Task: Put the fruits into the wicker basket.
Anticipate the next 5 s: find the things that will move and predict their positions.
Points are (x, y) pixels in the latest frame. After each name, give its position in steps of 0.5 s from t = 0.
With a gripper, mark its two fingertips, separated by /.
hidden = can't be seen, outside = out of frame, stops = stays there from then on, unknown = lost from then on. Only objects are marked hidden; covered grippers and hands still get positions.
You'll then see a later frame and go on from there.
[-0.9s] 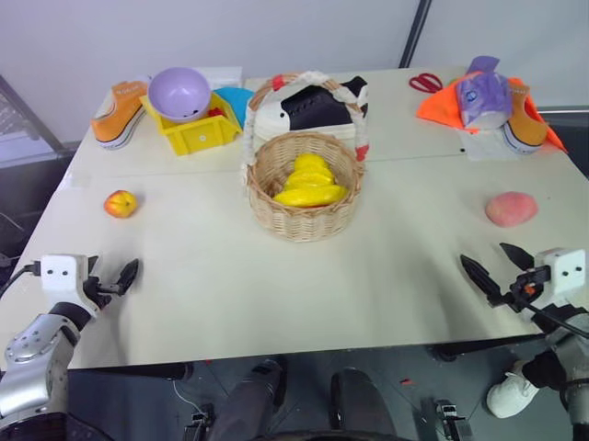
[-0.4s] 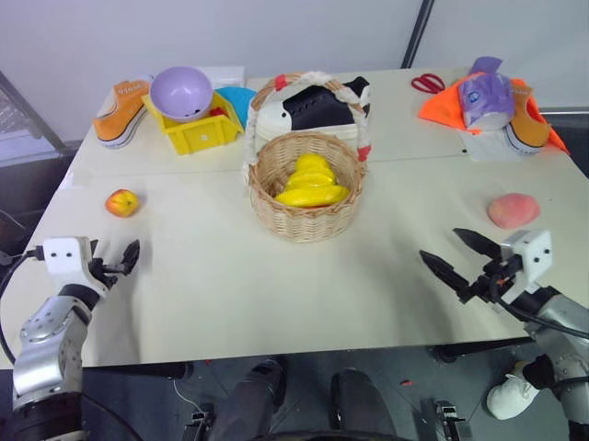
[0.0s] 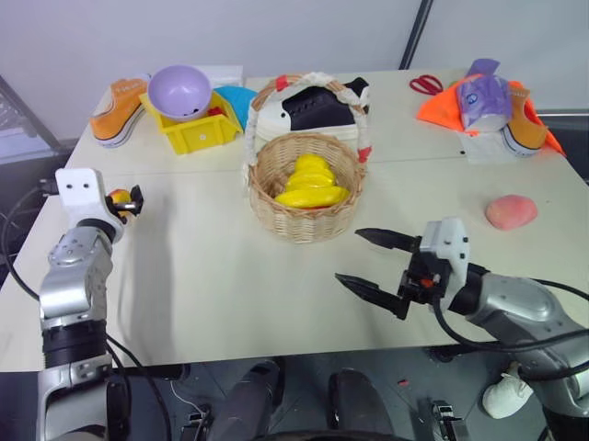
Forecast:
red and yellow apple: (121, 204) (121, 204) (121, 198) (222, 179) (279, 170) (277, 182) (274, 186) (273, 186) (273, 186) hidden hidden
pink peach: (512, 209) (512, 209) (512, 209) (512, 209) (512, 209) (512, 209) (512, 209) (396, 186) (312, 167) (279, 178) (275, 177)
left gripper: (98, 187)/(137, 186) (102, 201)/(133, 205) (108, 198)/(133, 203) (212, 172)/(233, 190) (270, 154)/(296, 181) (310, 175)/(332, 217) (331, 192)/(350, 240) (267, 192)/(288, 230) (235, 188)/(260, 223) (250, 187)/(275, 222) (262, 188)/(288, 223)
right gripper: (335, 274)/(354, 232) (320, 282)/(339, 236) (318, 282)/(338, 235) (351, 259)/(374, 221) (382, 238)/(412, 208) (471, 212)/(500, 200) (492, 209)/(519, 196) (383, 196)/(409, 171) (295, 178)/(329, 153) (327, 175)/(363, 148) (348, 152)/(361, 144)

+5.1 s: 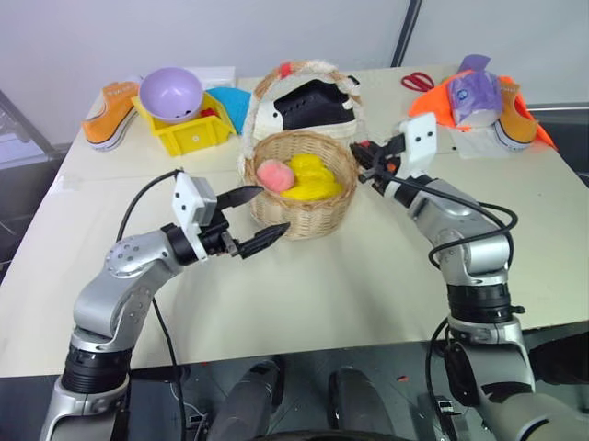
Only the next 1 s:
pink peach: (275, 175) (429, 134) (467, 149)
wicker basket: (301, 169) (459, 141) (491, 156)
yellow banana bunch: (309, 180) (462, 154) (494, 169)
right gripper: (351, 146)/(358, 143) (503, 164)/(515, 141) (537, 169)/(549, 164)

